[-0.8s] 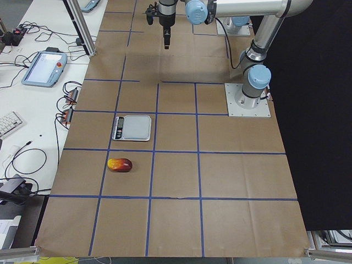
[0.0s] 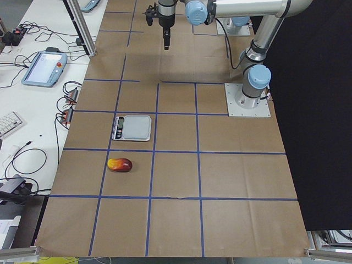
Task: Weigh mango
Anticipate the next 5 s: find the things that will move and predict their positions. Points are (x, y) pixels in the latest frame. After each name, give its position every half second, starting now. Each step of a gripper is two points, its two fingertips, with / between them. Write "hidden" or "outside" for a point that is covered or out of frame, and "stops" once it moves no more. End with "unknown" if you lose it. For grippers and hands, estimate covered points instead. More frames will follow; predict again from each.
red and yellow mango: (120, 165) (120, 165) (120, 165) (120, 165) (120, 165) (120, 164) (120, 162) (120, 161) (122, 153) (127, 138) (132, 123)
black robot gripper: (167, 50)/(167, 46) (165, 54)/(165, 50) (161, 68)/(161, 64) (150, 106)/(151, 99) (126, 143)/(127, 136) (114, 163)/(115, 155) (115, 165)/(116, 157) (116, 168)/(117, 159) (119, 162)/(120, 154) (124, 146)/(125, 138) (129, 130)/(130, 123)

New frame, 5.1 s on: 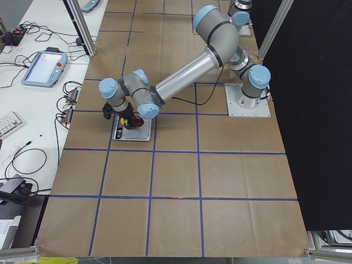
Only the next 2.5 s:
black robot gripper: (130, 129)/(130, 121) (129, 117)/(129, 110) (133, 101)/(133, 94) (148, 75)/(148, 69) (163, 48)/(163, 44) (165, 47)/(165, 43)

